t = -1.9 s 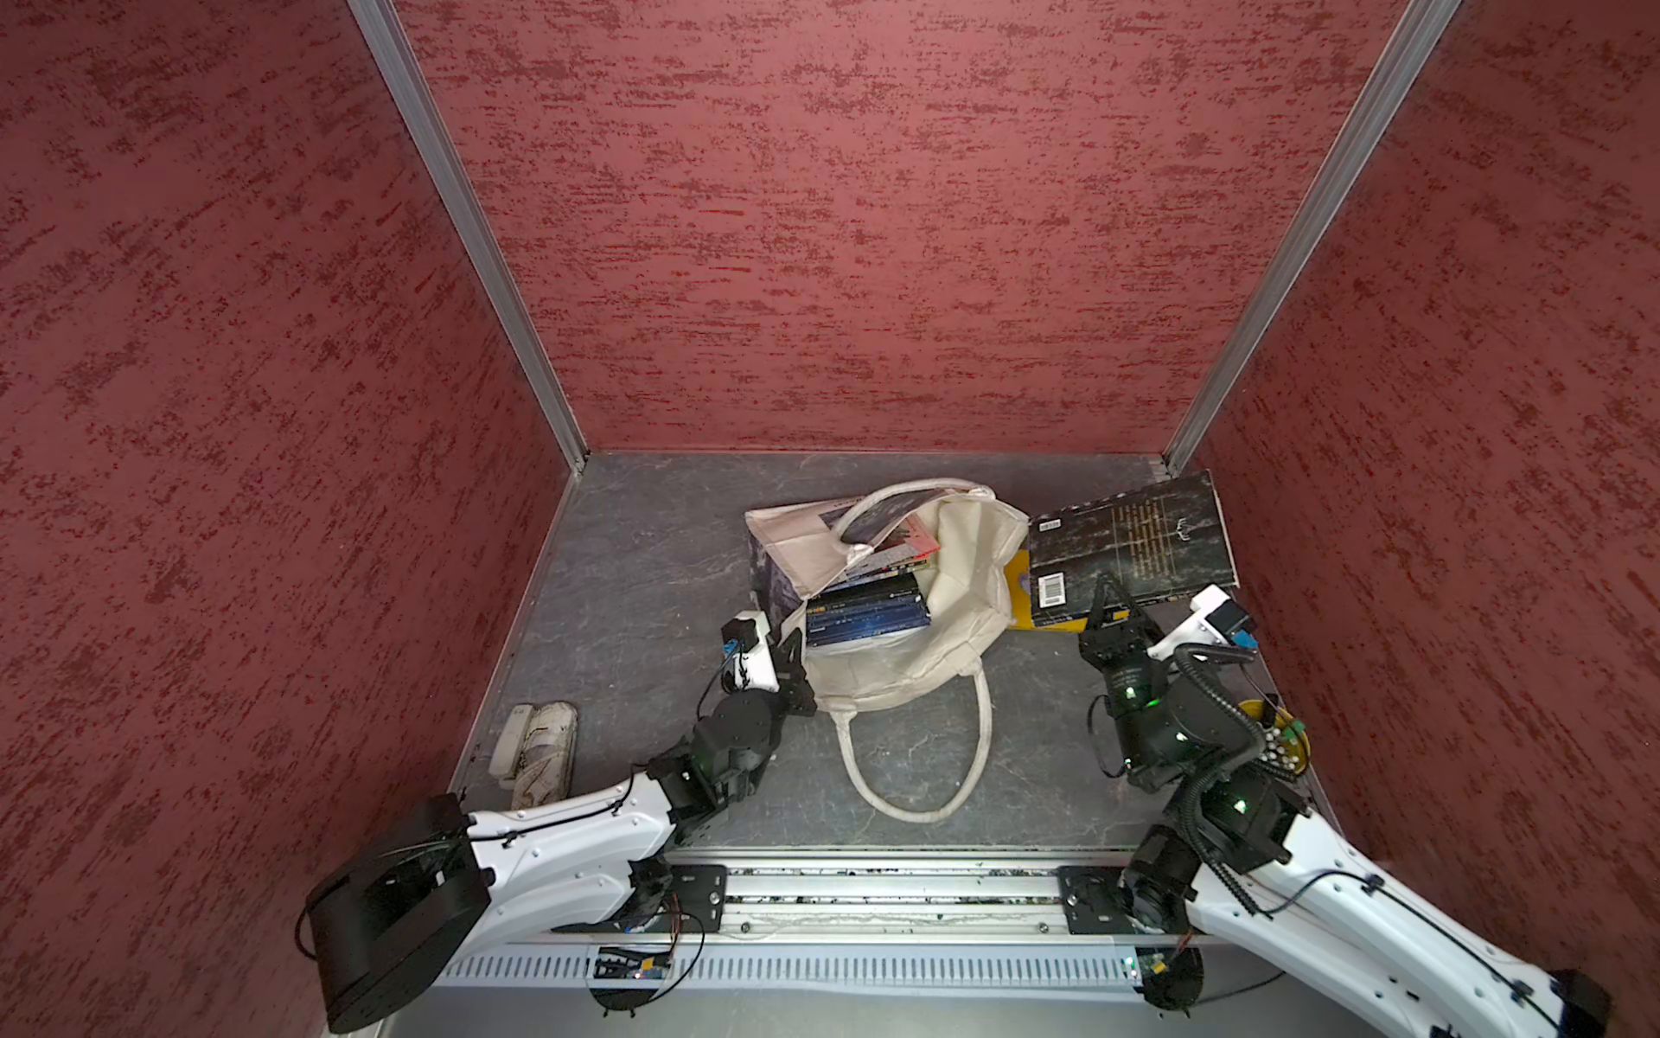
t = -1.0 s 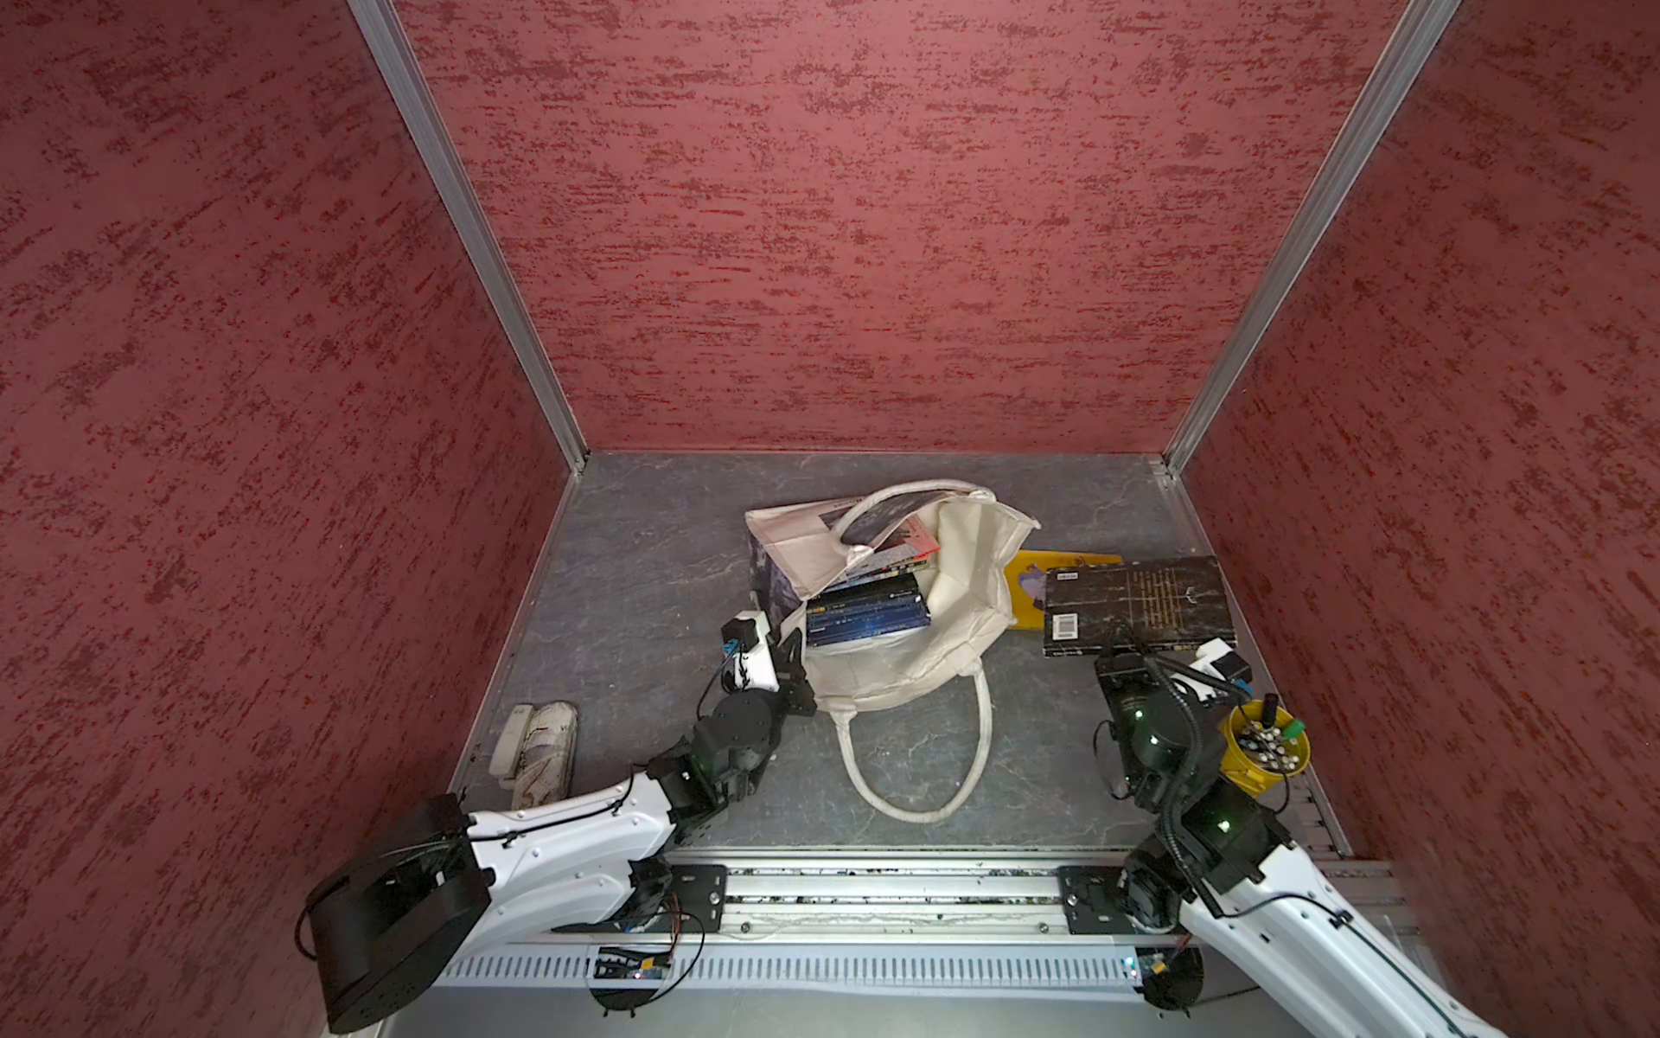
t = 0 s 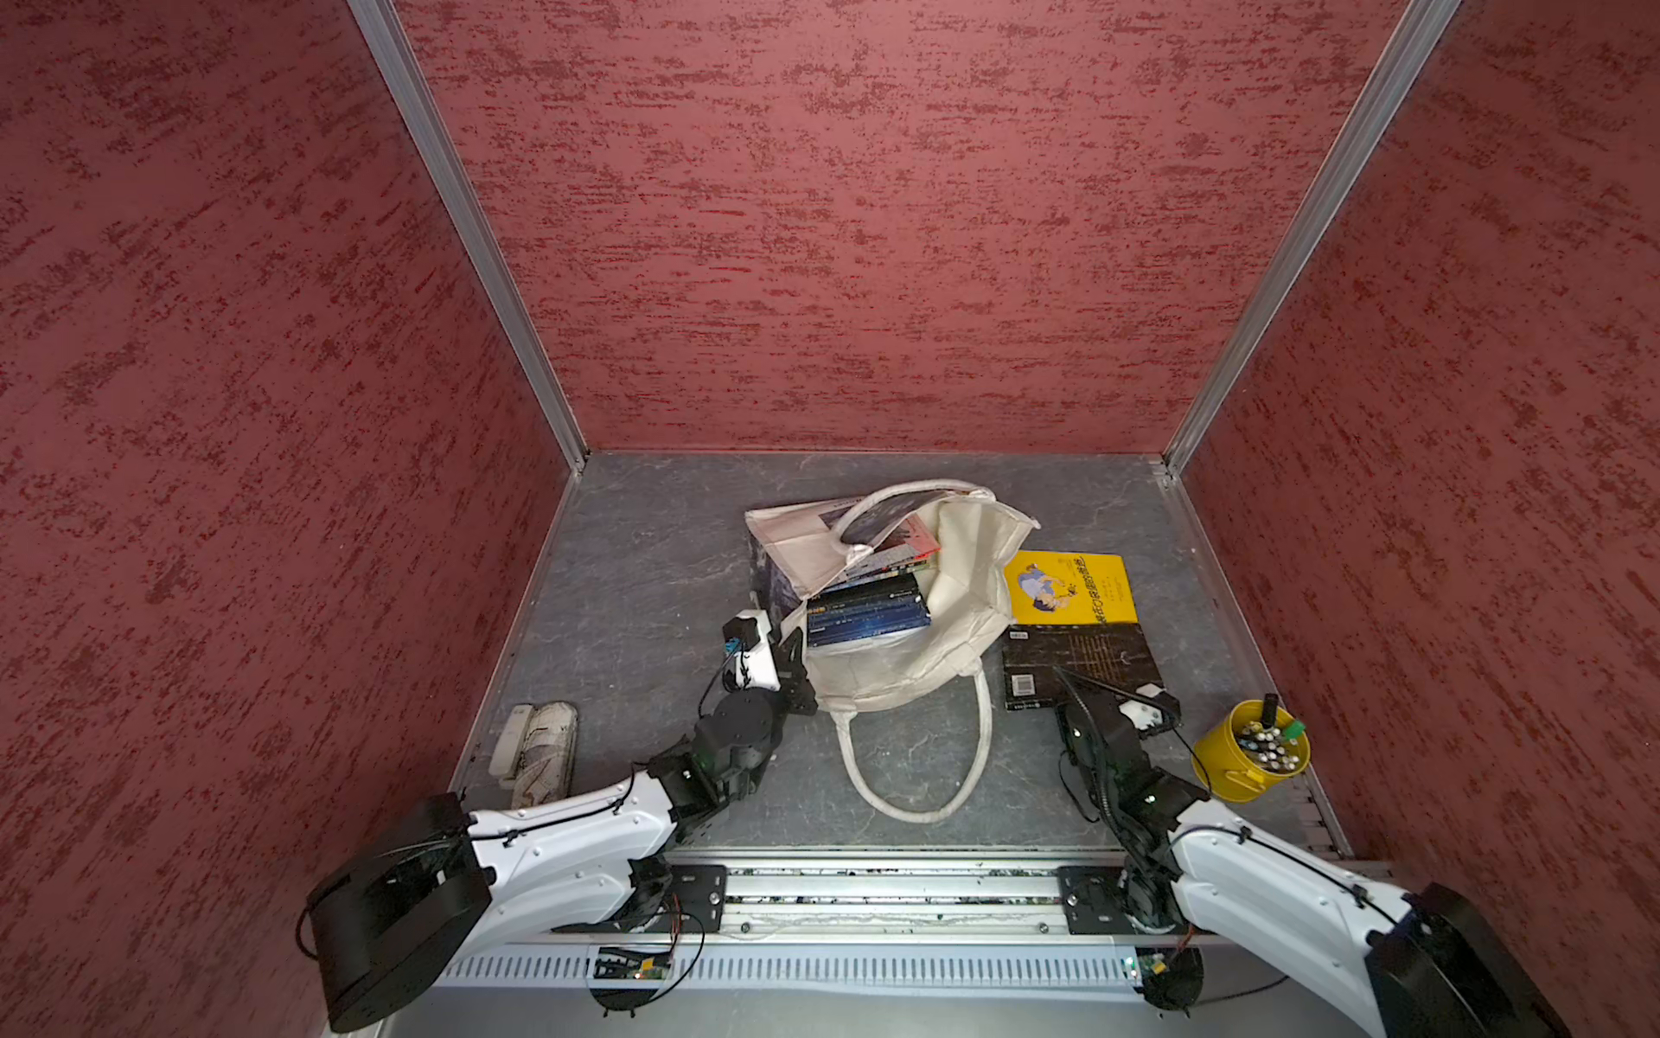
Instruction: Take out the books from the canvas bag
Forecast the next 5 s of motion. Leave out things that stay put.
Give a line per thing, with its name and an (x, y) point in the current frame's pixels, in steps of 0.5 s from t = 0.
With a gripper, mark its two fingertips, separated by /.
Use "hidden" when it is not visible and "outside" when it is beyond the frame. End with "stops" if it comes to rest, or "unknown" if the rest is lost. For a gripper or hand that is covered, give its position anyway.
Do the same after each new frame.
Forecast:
robot's right gripper: (1067, 682)/(1069, 689) (1077, 681)/(1078, 688) (1071, 660)/(1073, 667) (1064, 636)/(1083, 686) (1072, 630)/(1093, 684) (1061, 616)/(1080, 662) (955, 602)/(981, 628) (856, 611)/(881, 623) (852, 588)/(870, 599) (859, 564)/(872, 575) (857, 538)/(869, 549)

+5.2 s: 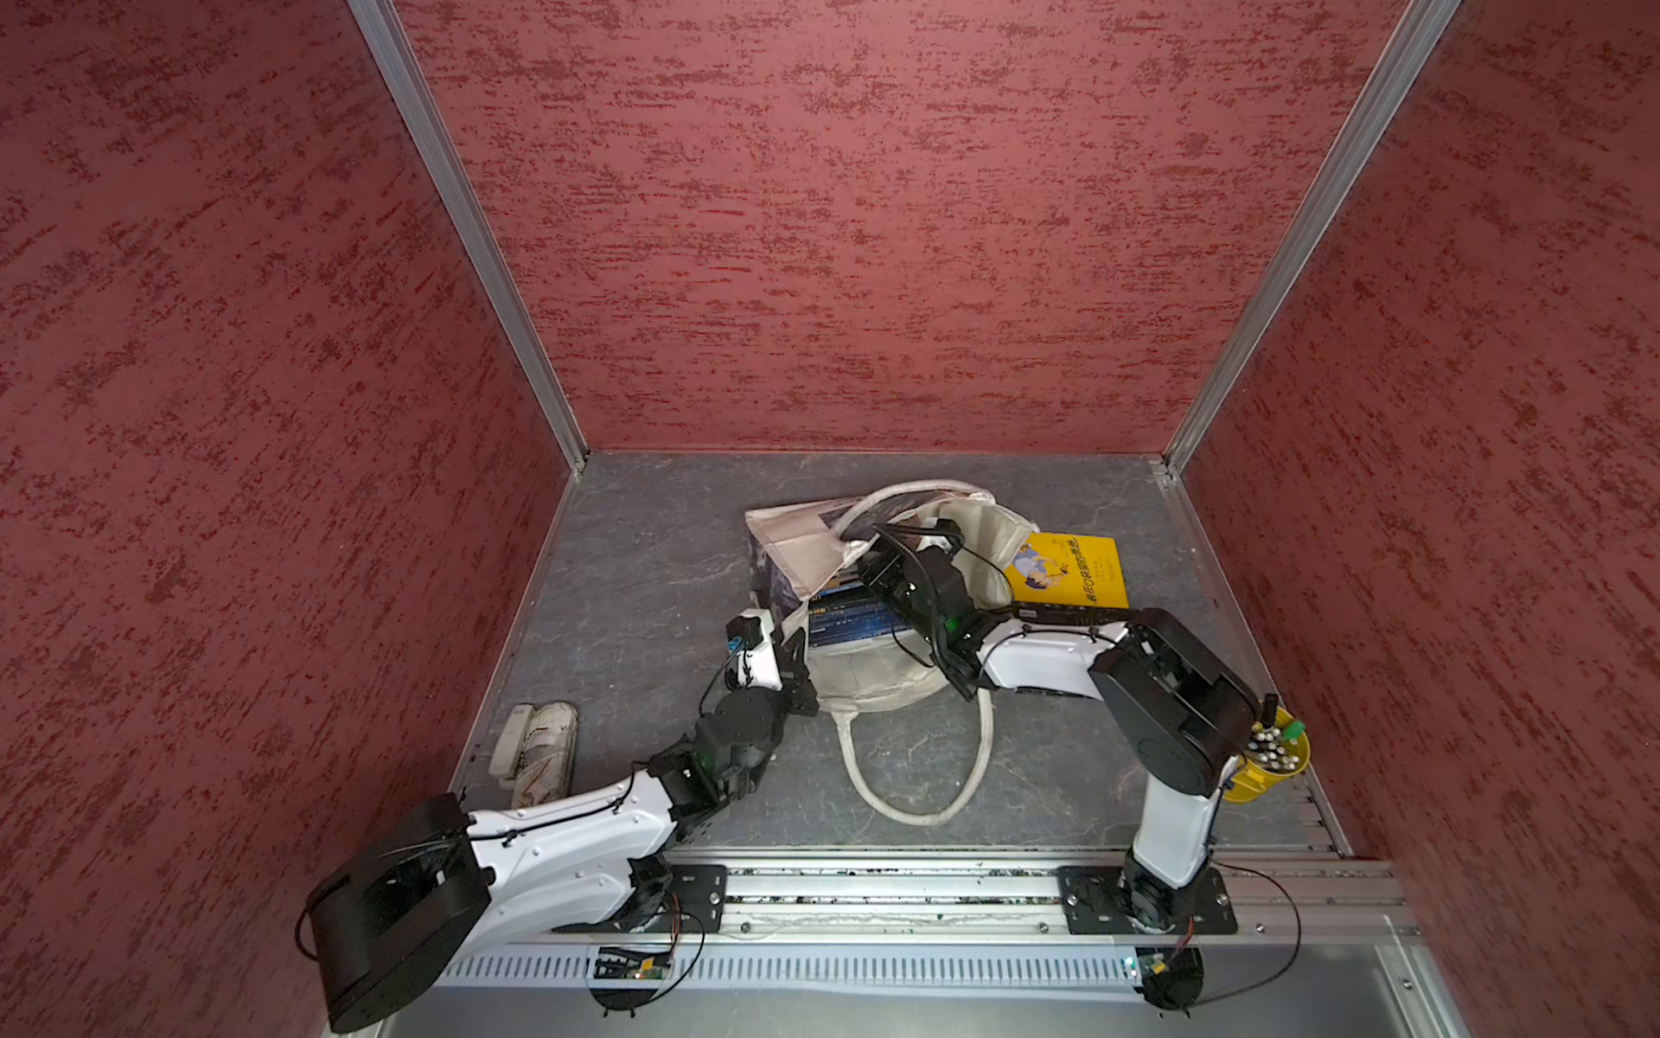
pink and red book: (874, 545) (874, 545) (874, 545) (874, 544) (874, 541) (872, 541) (866, 543) (860, 545) (866, 555) (881, 564) (924, 545)
robot's right gripper: (861, 545)/(875, 559) (917, 546)/(931, 561) (923, 534)/(937, 548) (921, 532)/(931, 541) (910, 515)/(917, 521) (877, 506)/(889, 518) (838, 521)/(851, 532) (836, 530)/(837, 531) (854, 547)/(857, 548) (880, 551)/(882, 552) (923, 553)/(926, 553)

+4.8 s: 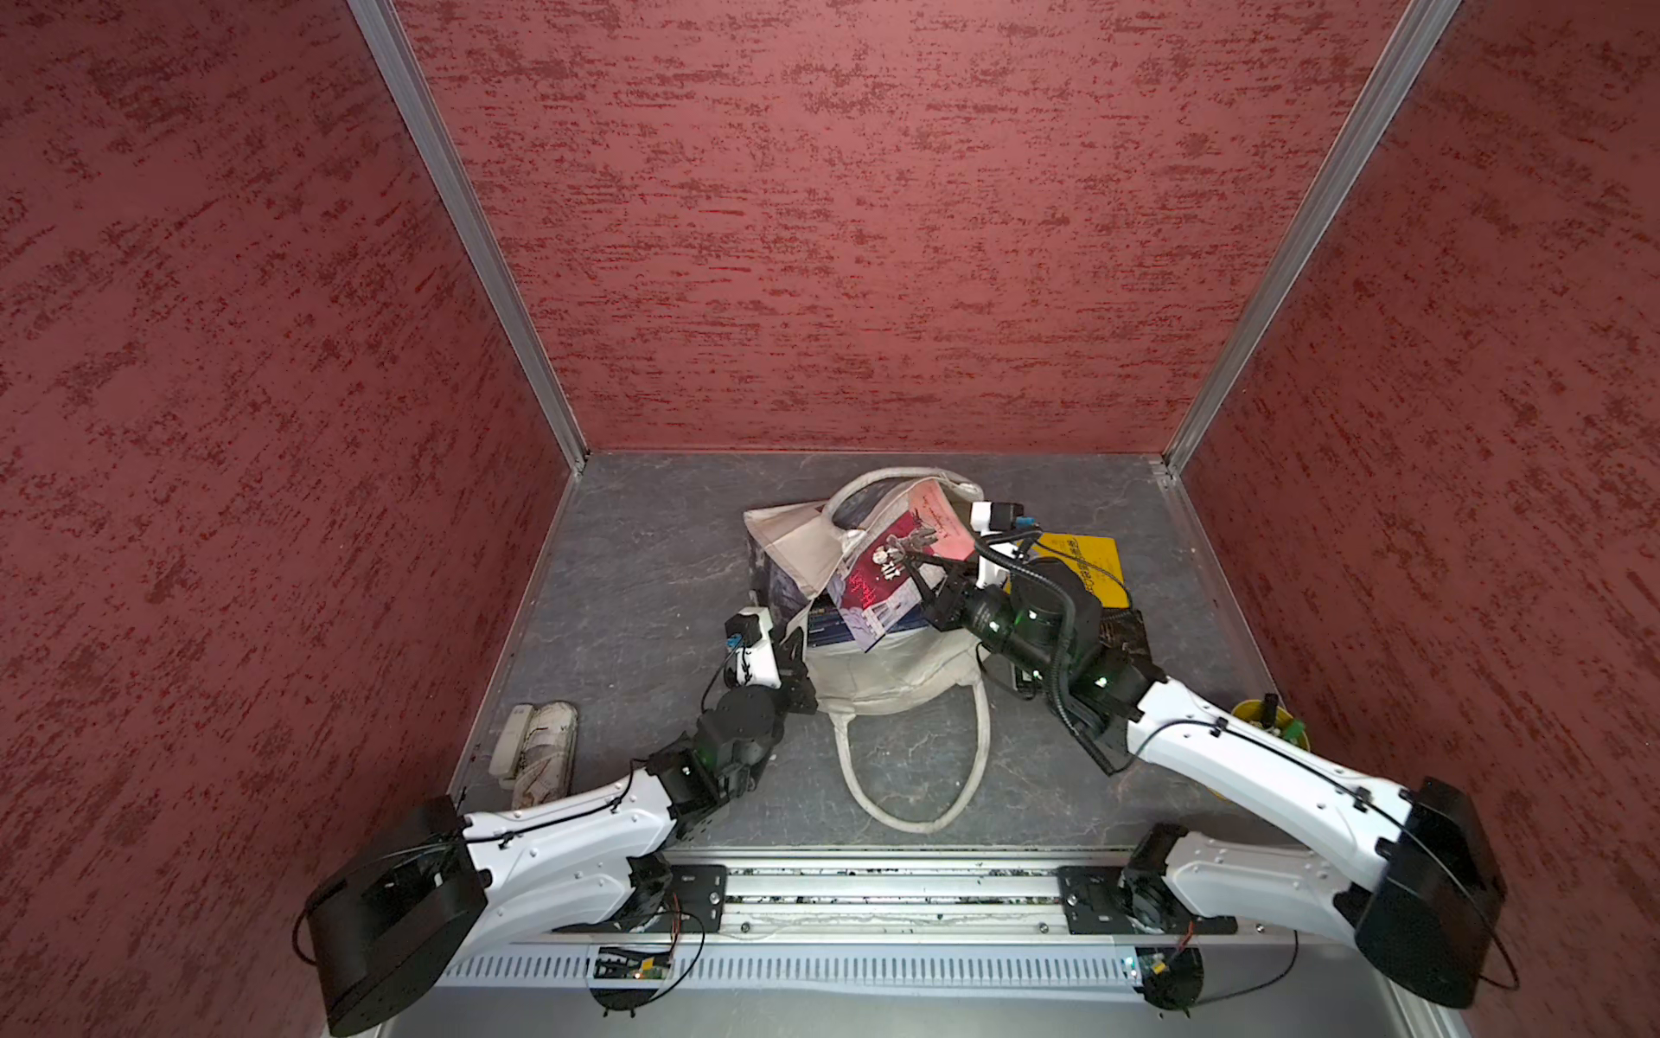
pink and red book: (900, 558) (960, 527) (1102, 493) (1121, 506) (1096, 531) (1068, 548) (1063, 548) (1062, 556) stops
robot's right gripper: (904, 559)/(906, 559) (970, 538)/(972, 538) (1107, 509)/(1109, 511) (1146, 514)/(1148, 516) (1095, 538)/(1096, 540) (1070, 555)/(1071, 557) (1074, 545)/(1075, 548) (1067, 558)/(1070, 565) (1078, 560)/(1094, 593) (1091, 543)/(1113, 592) (1019, 537)/(1048, 573)

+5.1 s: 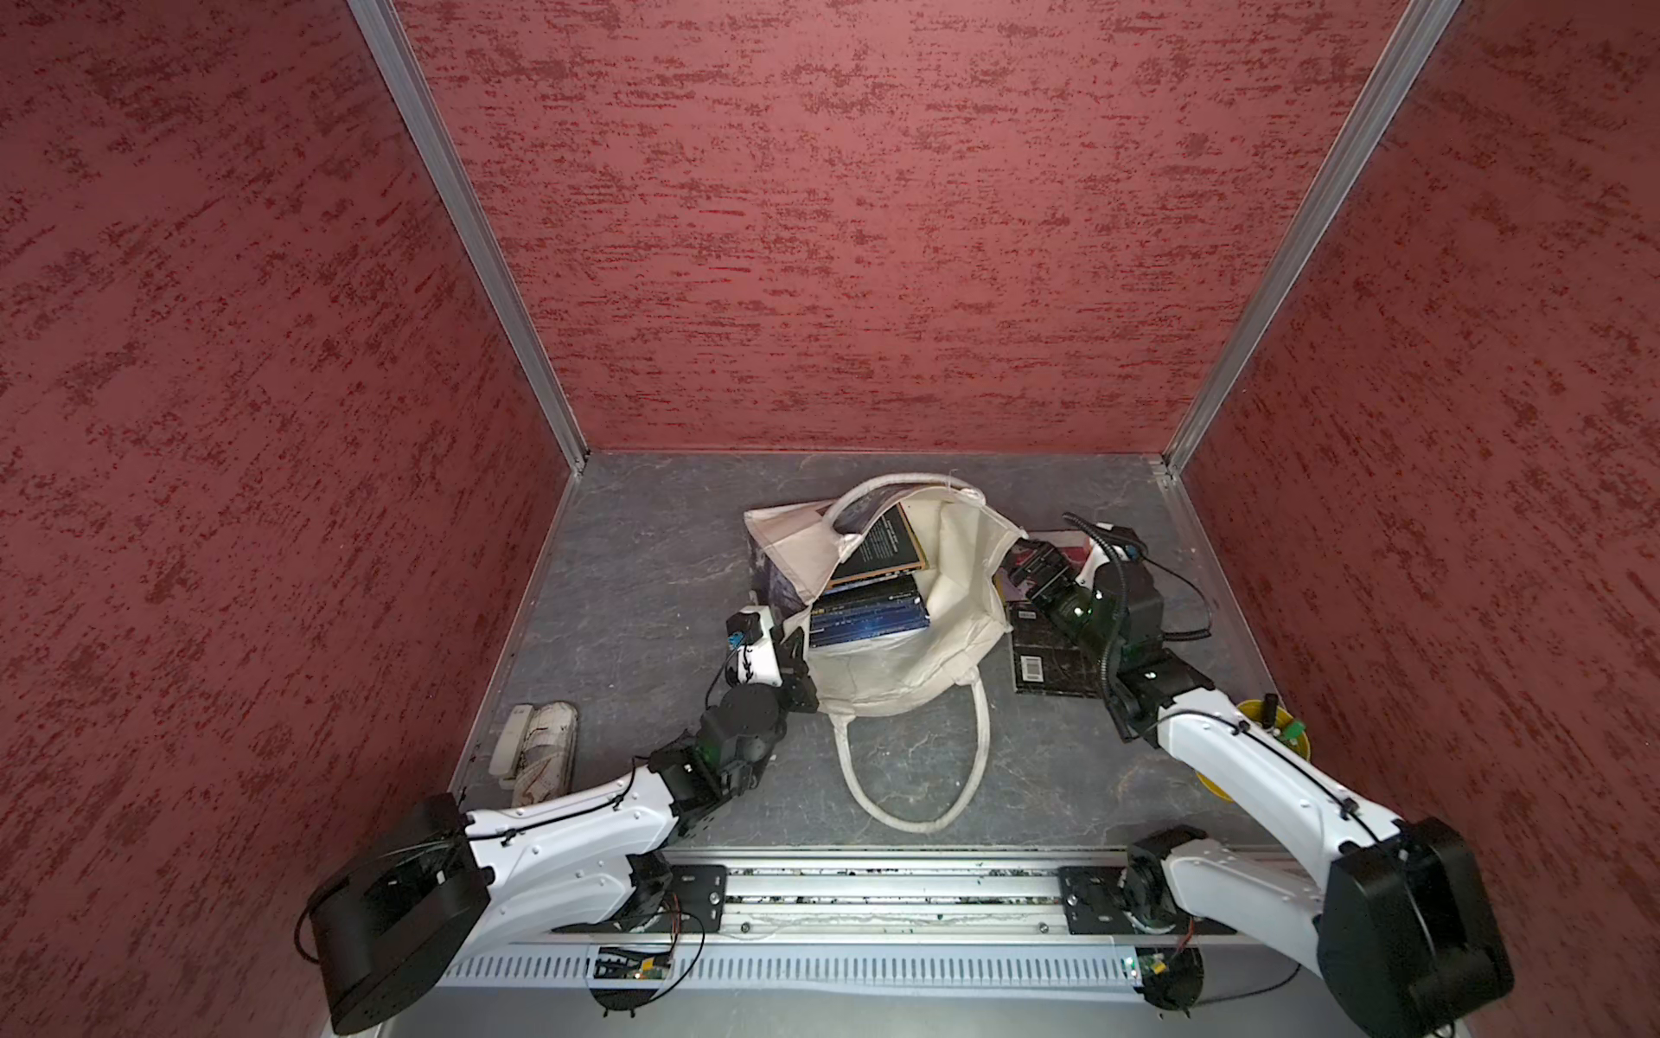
robot's right gripper: (1005, 541)/(1036, 575) (931, 585)/(967, 605) (898, 593)/(934, 607) (876, 603)/(908, 615) (867, 593)/(901, 611) (839, 610)/(868, 624) (850, 572)/(873, 588) (854, 573)/(873, 588) (857, 564)/(875, 576) (865, 554)/(884, 568) (848, 532)/(865, 547)

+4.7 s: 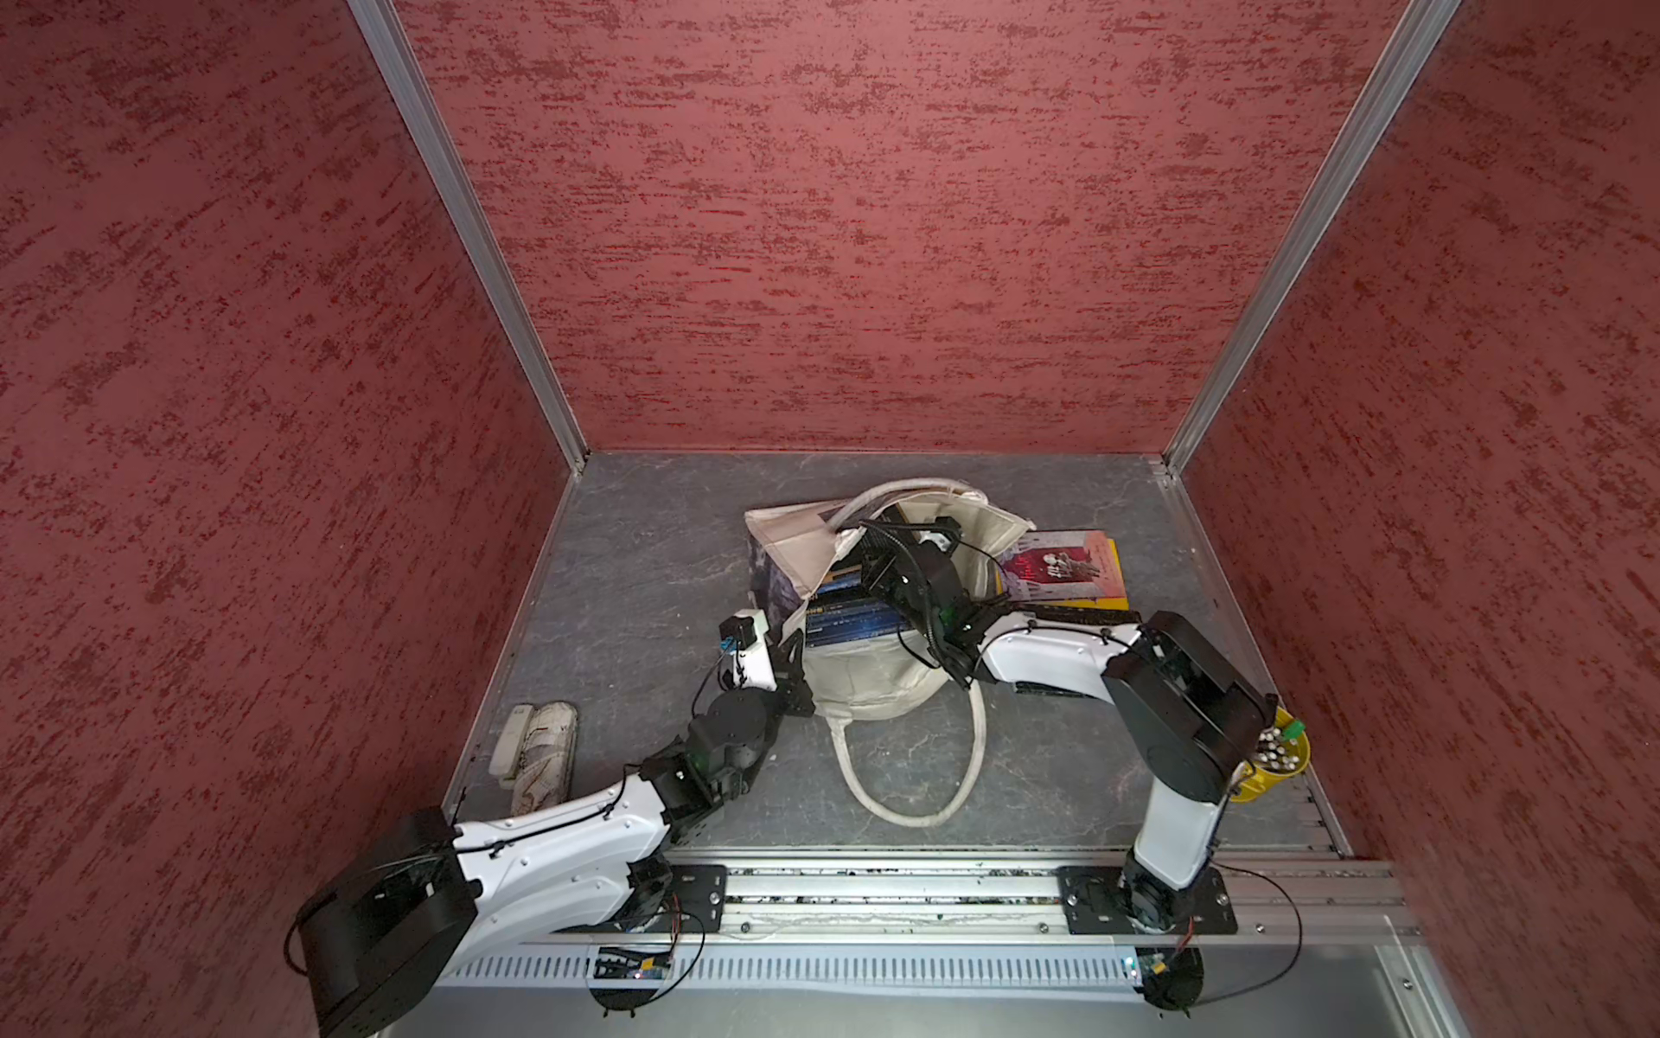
orange and black book: (861, 548) (856, 546) (852, 553) (859, 570) (882, 588) (951, 550) (1037, 511) (1102, 552) (1112, 596) (1079, 629) (1074, 639)
robot's right gripper: (867, 552)/(886, 565) (843, 530)/(854, 541) (848, 543)/(853, 546) (865, 564)/(871, 565) (886, 587)/(893, 586) (912, 581)/(918, 579) (1034, 533)/(1039, 534) (1145, 564)/(1150, 569) (1089, 617)/(1095, 622) (1075, 639)/(1079, 644) (1078, 645)/(1081, 651)

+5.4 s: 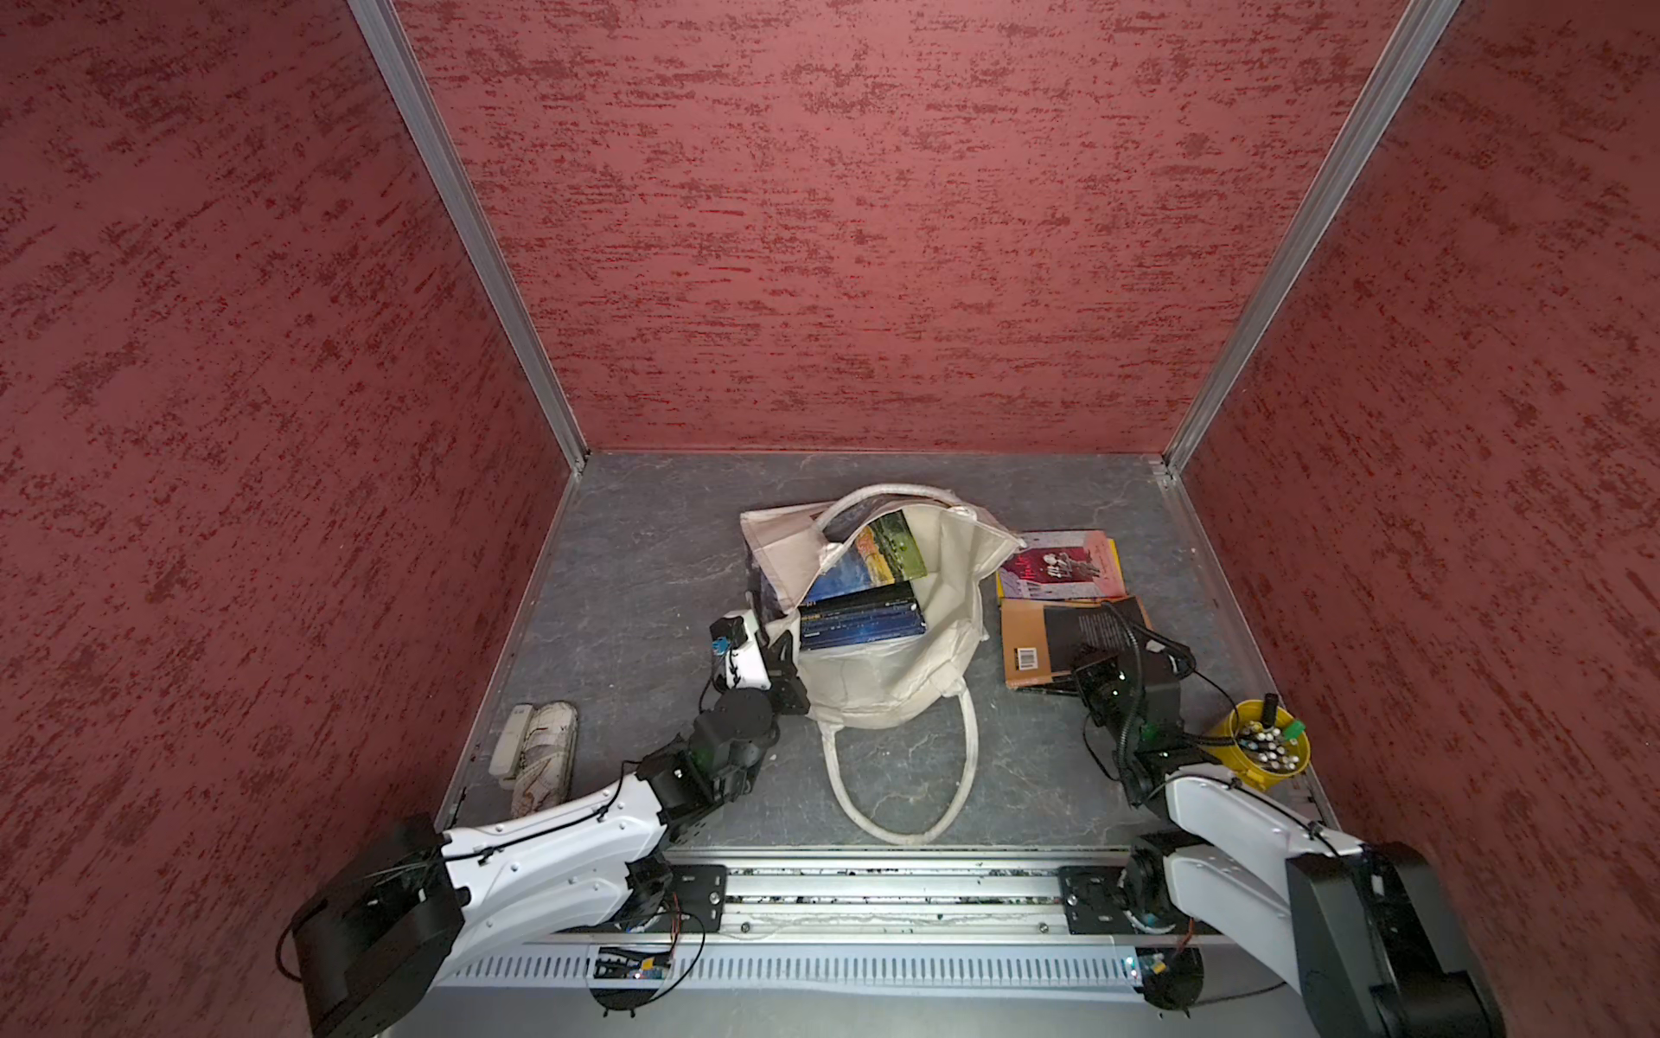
robot's right gripper: (1078, 646)/(1080, 653) (1069, 642)/(1083, 678) (1068, 639)/(1089, 691) (1077, 635)/(1096, 687) (999, 601)/(1023, 636) (889, 624)/(922, 637) (830, 625)/(862, 635) (845, 593)/(866, 606) (849, 574)/(867, 589) (845, 558)/(857, 568) (838, 535)/(854, 548)

